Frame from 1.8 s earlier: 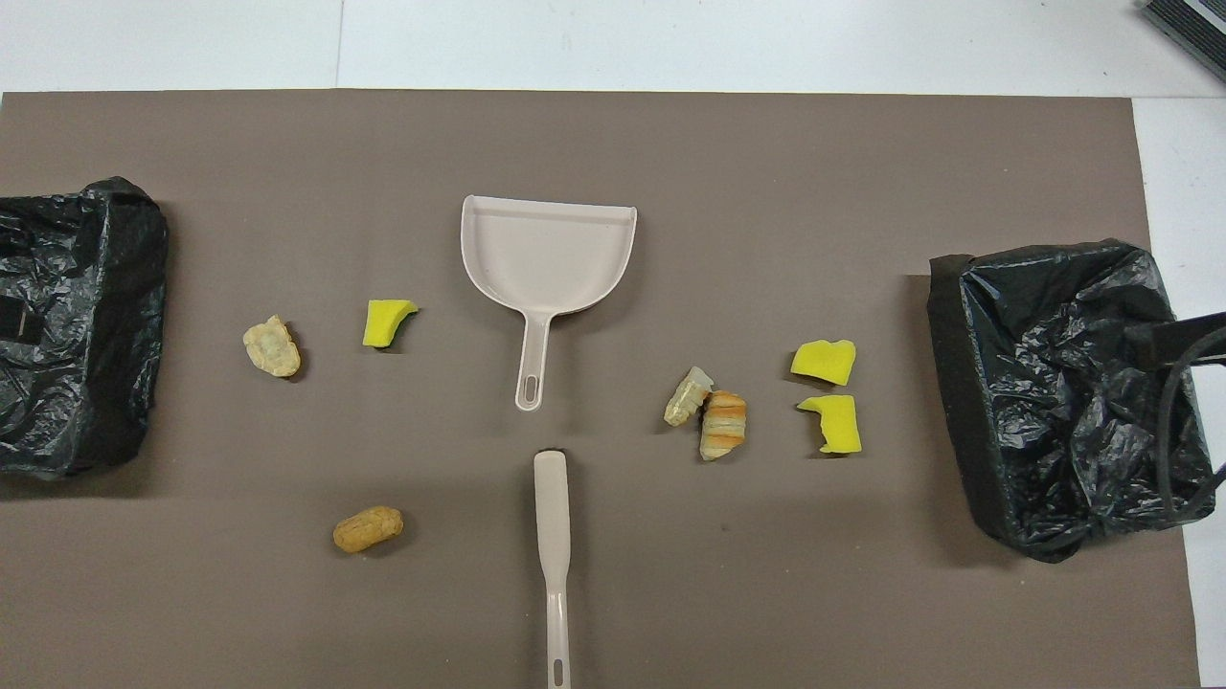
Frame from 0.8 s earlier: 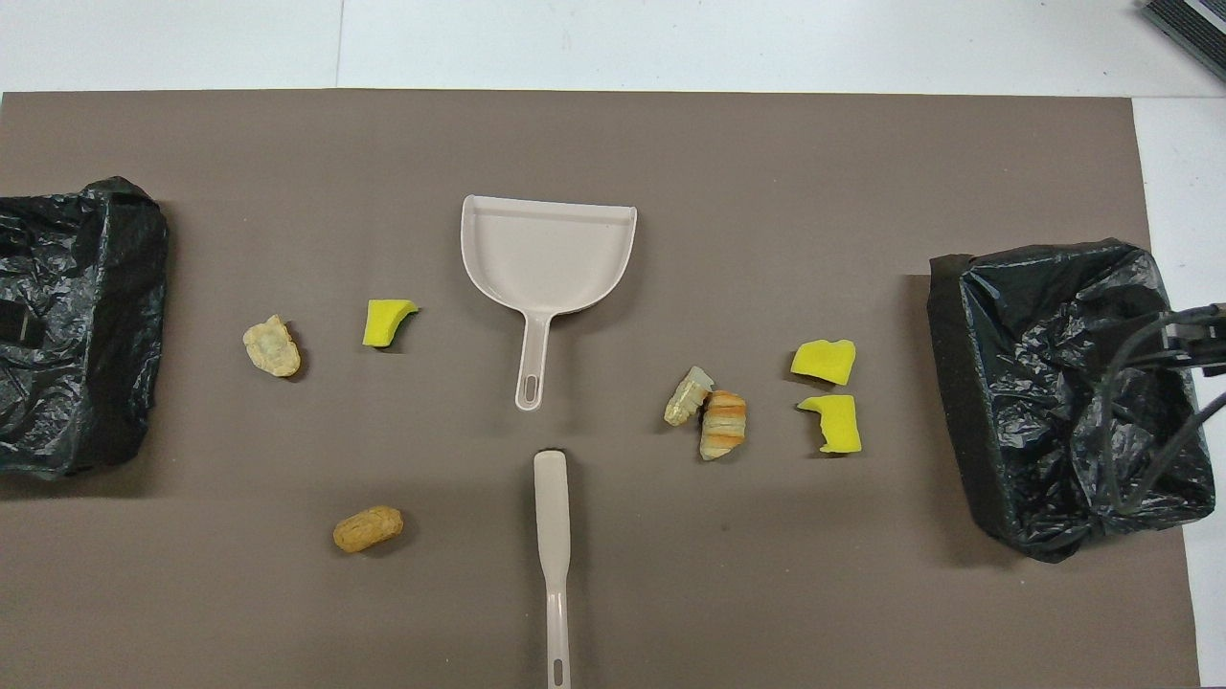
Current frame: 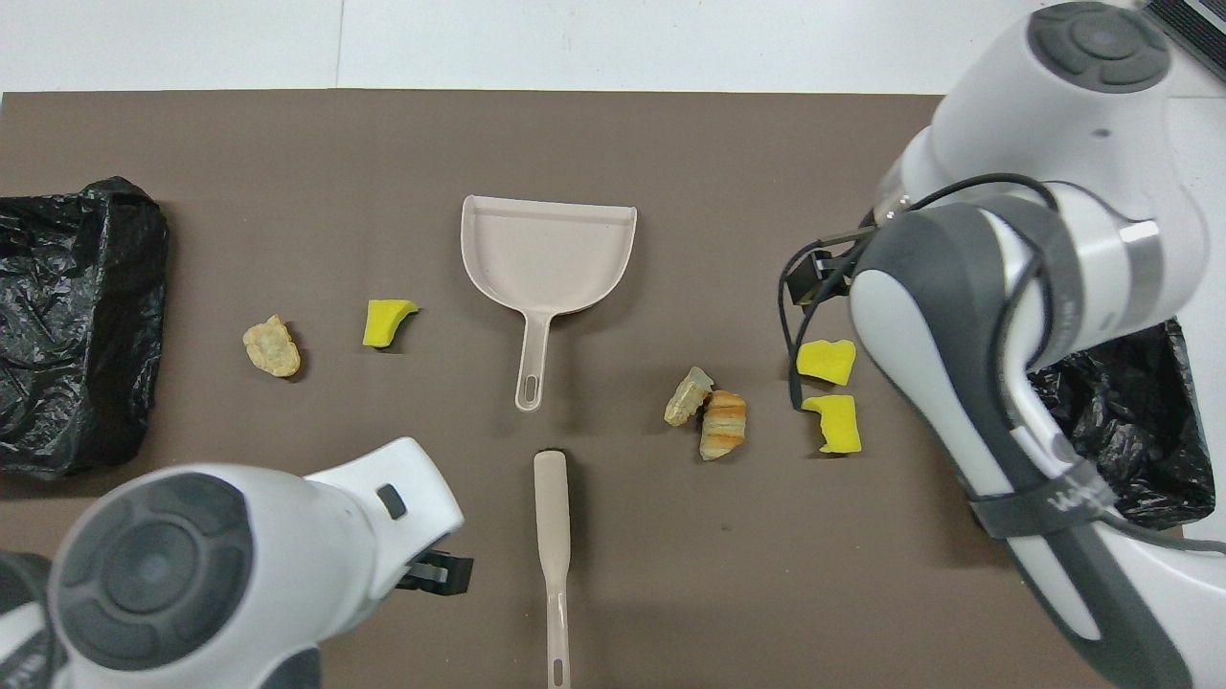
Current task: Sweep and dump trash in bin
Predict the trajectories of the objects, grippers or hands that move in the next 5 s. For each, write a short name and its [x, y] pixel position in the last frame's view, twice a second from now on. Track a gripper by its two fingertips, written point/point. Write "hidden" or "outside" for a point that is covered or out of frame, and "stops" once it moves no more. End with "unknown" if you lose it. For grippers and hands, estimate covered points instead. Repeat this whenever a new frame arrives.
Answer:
beige dustpan: [548, 283] [548, 283] [548, 283] [548, 283] [547, 277] [559, 235] [588, 271] [591, 348] [570, 371] stops
beige hand brush: [554, 566] [554, 566] [554, 566] [552, 566] [514, 565] [412, 557] [272, 467] [197, 408] [279, 391] [389, 414] [434, 462]
croissant piece: [272, 346] [272, 346] [272, 346] [272, 346] [272, 346] [272, 346] [272, 346] [272, 346] [327, 353] hidden hidden
yellow-green sponge piece: [389, 322] [389, 322] [389, 322] [389, 322] [389, 322] [389, 322] [389, 322] [389, 322] [389, 322] [466, 338] [528, 349]
robot's left gripper: [437, 560]/[340, 542] [558, 605]/[475, 597] [582, 619]/[509, 616] [562, 619]/[533, 617] [524, 632]/[504, 627] [401, 642]/[378, 636] [277, 503]/[253, 502] [197, 455]/[175, 456] [275, 435]/[254, 434] [417, 454]/[398, 449] [456, 499]/[435, 497]
robot's right gripper: [888, 289]/[806, 305] [715, 314]/[637, 312] [600, 345]/[528, 331] [563, 358]/[501, 344] [550, 347]/[526, 346] [603, 288]/[579, 294] [672, 292]/[655, 311] [657, 343]/[649, 368] [632, 370]/[627, 395] stops

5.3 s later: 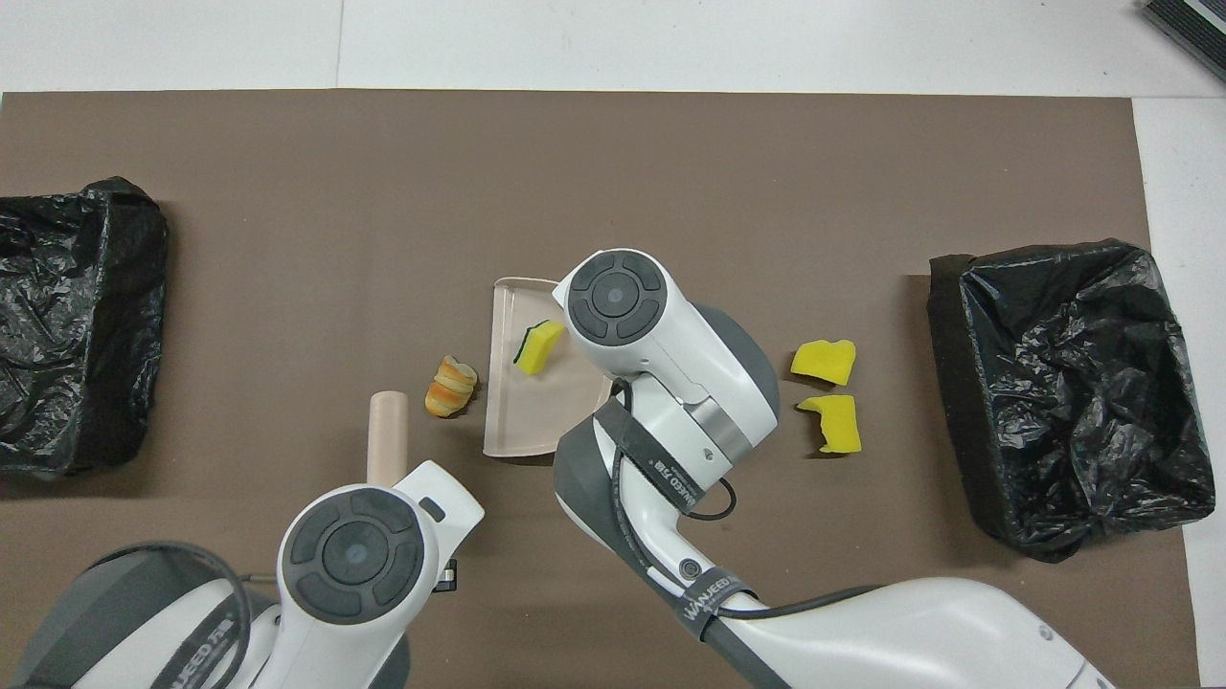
beige dustpan: [577, 371] [559, 397] [556, 404] [556, 404] [559, 404] [577, 389] [660, 337] [795, 319] [944, 347] [1092, 375] [1147, 415]
beige hand brush: [385, 517] [309, 585] [350, 568] [426, 472] [458, 453] [460, 494] [492, 565] [523, 602] [529, 600] stops
croissant piece: [450, 387] [437, 394] [433, 396] [455, 369] [488, 356] [524, 339] [608, 283] [743, 265] [894, 295] [1046, 325] [1054, 355]
yellow-green sponge piece: [538, 346] [516, 376] [511, 383] [513, 383] [543, 376] [585, 357] [671, 309] [810, 294] [965, 320] [1121, 347] [1096, 394]
brown nugget: hidden [368, 528] [388, 514] hidden hidden [547, 392] [627, 344] [760, 328] [910, 356] [1061, 383] [1037, 410]
robot's left gripper: [393, 583]/[368, 586] [334, 637]/[311, 649] [391, 606]/[374, 620] [463, 493]/[445, 503] [504, 488]/[484, 492] [457, 535]/[434, 535] [496, 635]/[473, 636] [540, 658]/[519, 659] [554, 659]/[516, 661] [575, 645]/[500, 643] [478, 541]/[394, 542]
robot's right gripper: [651, 354]/[650, 378] [629, 369]/[632, 393] [628, 371]/[631, 395] [627, 372]/[630, 395] [631, 372]/[634, 395] [650, 365]/[652, 389] [744, 311]/[743, 338] [934, 278]/[933, 307] [1185, 299]/[1186, 329] outside outside

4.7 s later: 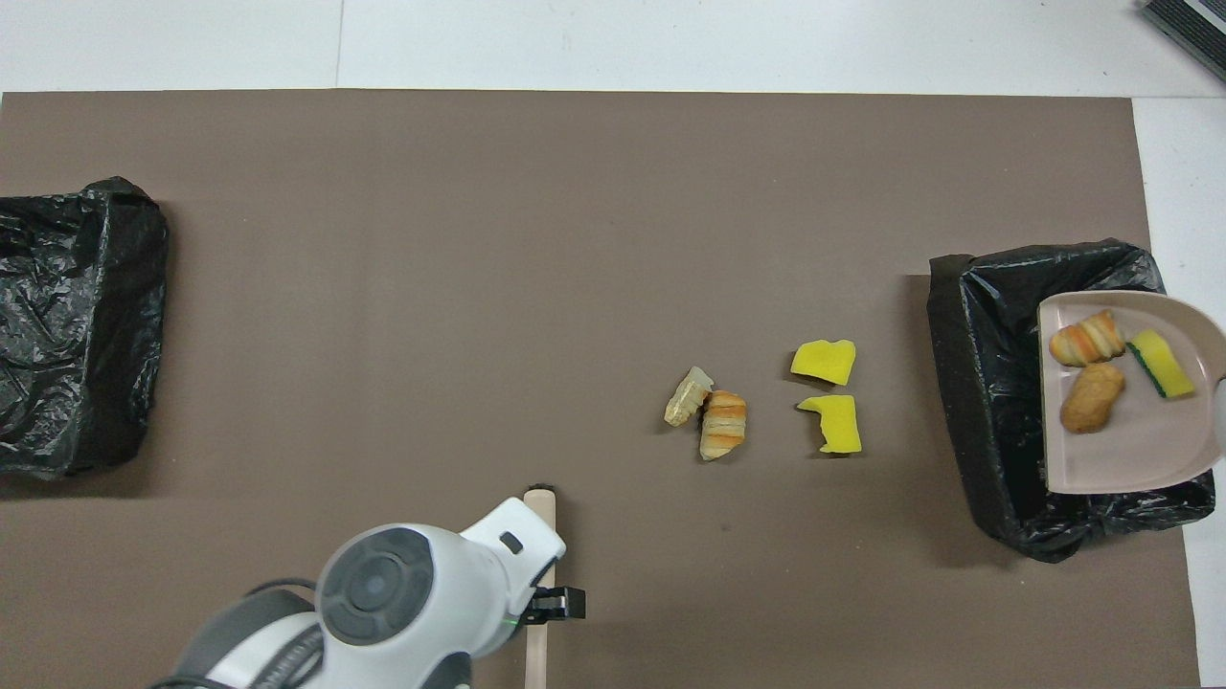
beige dustpan: [1136, 392] [1149, 425] [1139, 423] [1017, 363] [815, 306] [688, 296] [581, 313] [527, 326] stops
croissant piece: [1088, 341] [1039, 363] [1040, 368] hidden hidden [1040, 369] stops
yellow-green sponge piece: [1159, 364] [1067, 408] hidden [1057, 421] hidden [1057, 421] stops
brown nugget: [1092, 398] [1013, 416] [1021, 418] [1023, 419] hidden [1023, 419] stops
robot's left gripper: [561, 604]/[482, 608] [417, 499]/[329, 496] [286, 375]/[189, 367] [167, 342]/[54, 332] [100, 340]/outside [105, 349]/outside [111, 338]/outside [128, 326]/[12, 312] [166, 332]/[54, 314] [250, 332]/[147, 314] [436, 353]/[349, 346]
robot's right gripper: outside outside outside [1178, 365]/[1174, 396] [927, 354]/[909, 377] [748, 359]/[724, 371] [604, 381]/[580, 385] [537, 392]/[513, 392] [539, 407]/[486, 408] [545, 518]/[470, 520] [571, 641]/[500, 636]

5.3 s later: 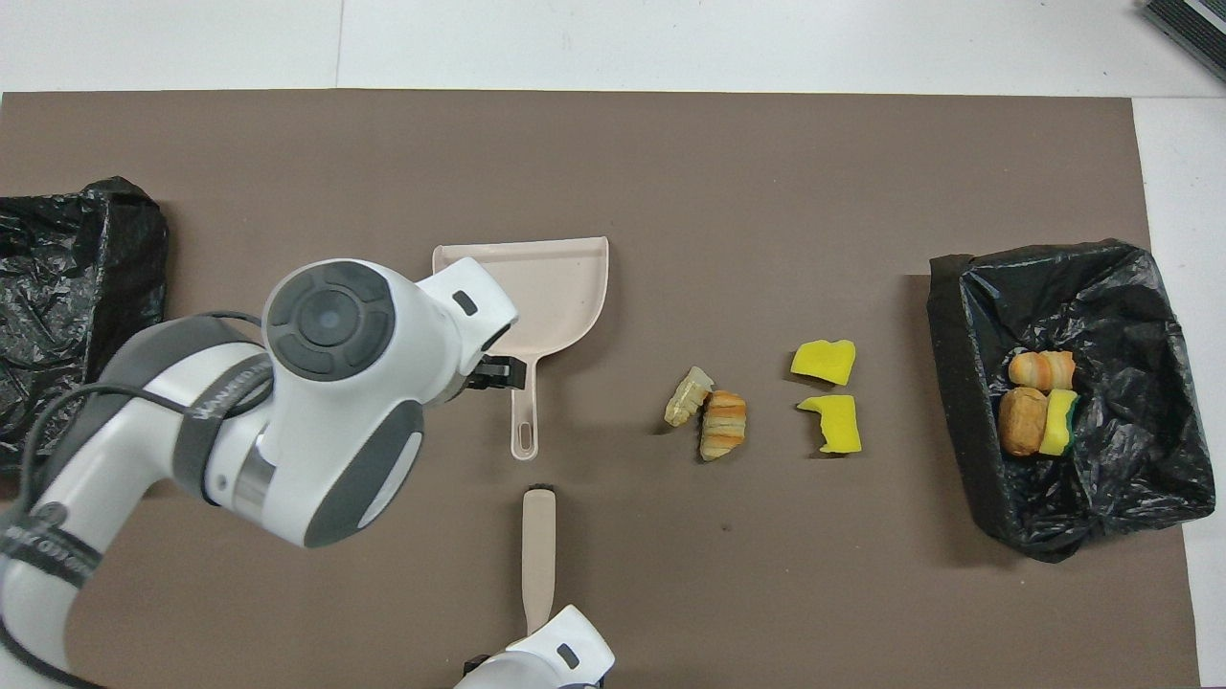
beige dustpan: [521, 327] [521, 327] [521, 327] [517, 326] [505, 315] [505, 335] [506, 362] [513, 373] [526, 383] [538, 394] [537, 395]
beige hand brush: [538, 597] [539, 597] [547, 595] [610, 582] [726, 529] [838, 449] [901, 408] [899, 413] [870, 425] [781, 436] [660, 447]
small pale croissant piece: [688, 396] [688, 396] [688, 396] [688, 396] [688, 396] [688, 396] [688, 396] [688, 396] [688, 396] [658, 395] [564, 395]
striped croissant piece: [722, 425] [722, 425] [722, 425] [722, 425] [722, 425] [722, 425] [722, 425] [722, 425] [722, 425] [693, 424] [593, 426]
yellow sponge piece: [824, 360] [824, 360] [824, 360] [824, 360] [824, 360] [824, 360] [824, 360] [820, 361] [807, 364] [736, 375] [626, 376]
notched yellow-green sponge piece: [833, 423] [833, 423] [833, 423] [833, 423] [833, 423] [833, 423] [833, 423] [833, 423] [823, 424] [745, 427] [628, 429]
robot's left gripper: [506, 377]/[427, 370] [551, 378]/[479, 377] [549, 380]/[484, 379] [529, 381]/[504, 381] [490, 376]/[467, 369] [436, 392]/[421, 373] [430, 405]/[422, 383] [446, 408]/[440, 384] [455, 413]/[451, 389] [465, 419]/[462, 396] [464, 420]/[461, 396]
robot's right gripper: [574, 666]/[516, 662] [563, 665]/[524, 661] [553, 660]/[532, 658] [611, 641]/[590, 638] [747, 593]/[724, 591] [869, 494]/[845, 496] [946, 457]/[924, 460] [935, 470]/[915, 474] [896, 477]/[877, 480] [798, 487]/[778, 486] [661, 497]/[642, 495]

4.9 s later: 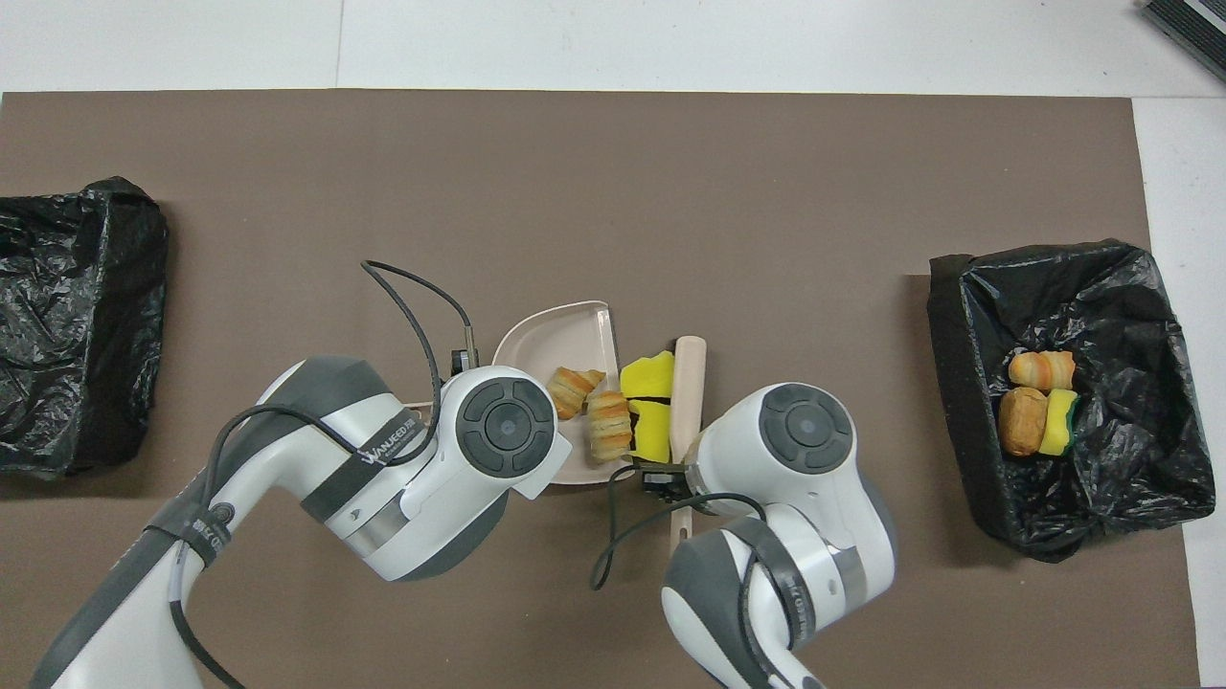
beige dustpan: [538, 394] [527, 397] [510, 396] [496, 392] [492, 392] [493, 393] [494, 400] [449, 374] [282, 363] [91, 352] [16, 338]
beige hand brush: [684, 448] [610, 449] [599, 458] [590, 472] [551, 474] [534, 446] [624, 412] [680, 435] [640, 493] [564, 554] [551, 566]
small pale croissant piece: [573, 390] [538, 403] [517, 402] [501, 395] [497, 396] [493, 397] [494, 404] [431, 381] [271, 370] [103, 367] hidden
striped croissant piece: [609, 423] [552, 432] [532, 436] [525, 438] [517, 434] hidden [523, 444] [462, 421] [301, 412] [130, 406] hidden
yellow sponge piece: [647, 375] [576, 381] [557, 386] [550, 390] [548, 387] [580, 375] [569, 386] [514, 360] [352, 346] [142, 334] [29, 324]
notched yellow-green sponge piece: [649, 429] [580, 431] [561, 438] [552, 446] [538, 444] [555, 434] [552, 449] [492, 429] [331, 421] [131, 411] [14, 396]
robot's left gripper: [464, 419]/[462, 396] [454, 425]/[451, 401] [431, 426]/[427, 402] [422, 423]/[417, 400] [422, 429]/[416, 406] [426, 430]/[420, 408] [422, 428]/[419, 405] [363, 396]/[361, 371] [161, 400]/[157, 373] outside outside
robot's right gripper: [692, 496]/[673, 494] [606, 498]/[587, 497] [610, 509]/[590, 508] [602, 529]/[581, 528] [554, 528]/[532, 525] [529, 510]/[506, 507] [631, 470]/[609, 467] [706, 488]/[684, 489] [659, 546]/[637, 548] [565, 616]/[543, 617] [563, 617]/[536, 619]

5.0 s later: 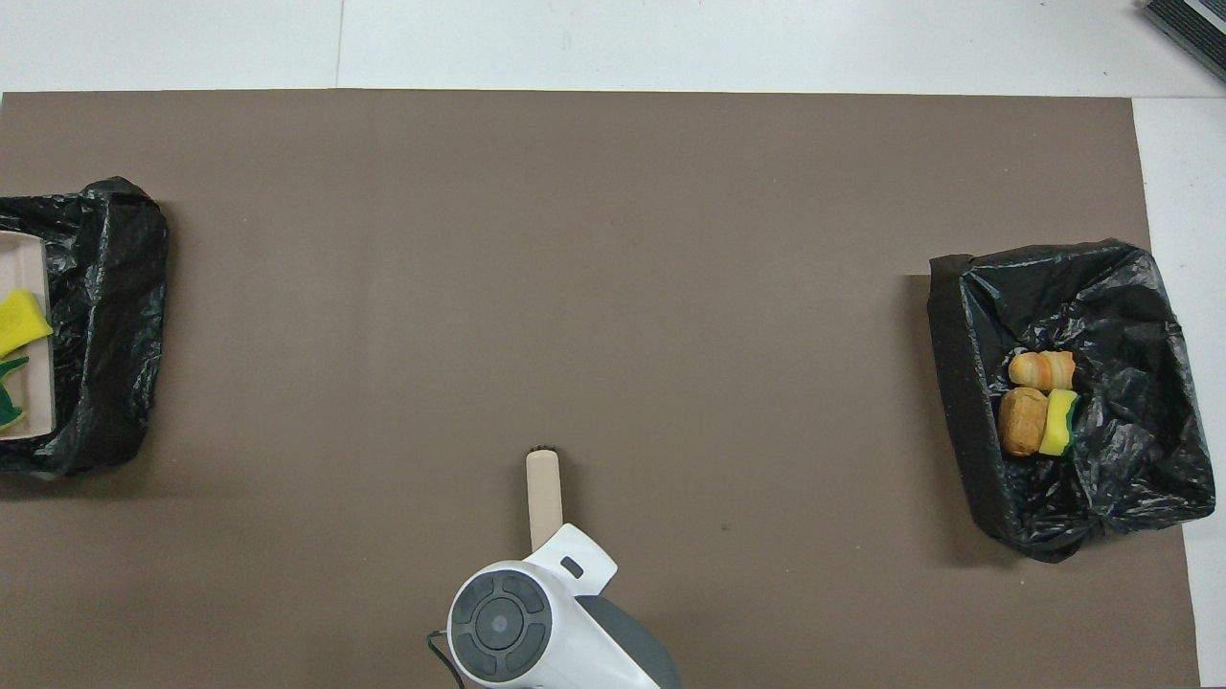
beige dustpan: [10, 337] [4, 348] hidden hidden hidden [246, 302] [417, 304] [505, 293] [546, 285] [552, 291] [546, 297]
notched yellow-green sponge piece: [4, 394] [3, 407] [31, 419] stops
robot's left gripper: outside outside outside outside outside [129, 338]/[119, 311] [357, 374]/[337, 355] [476, 351]/[452, 340] [523, 349]/[500, 342] [547, 353]/[524, 349] [551, 347]/[502, 342]
robot's right gripper: [565, 616]/[534, 619] [623, 538]/[539, 541] [769, 408]/[679, 424] [957, 328]/[869, 343] [1123, 298]/[1028, 296] [1209, 328]/[1101, 320] [1200, 357]/[1096, 345] [1223, 347]/[1118, 332] [1199, 344]/[1096, 331] [1147, 316]/[1044, 311] [1145, 315]/[1042, 310]

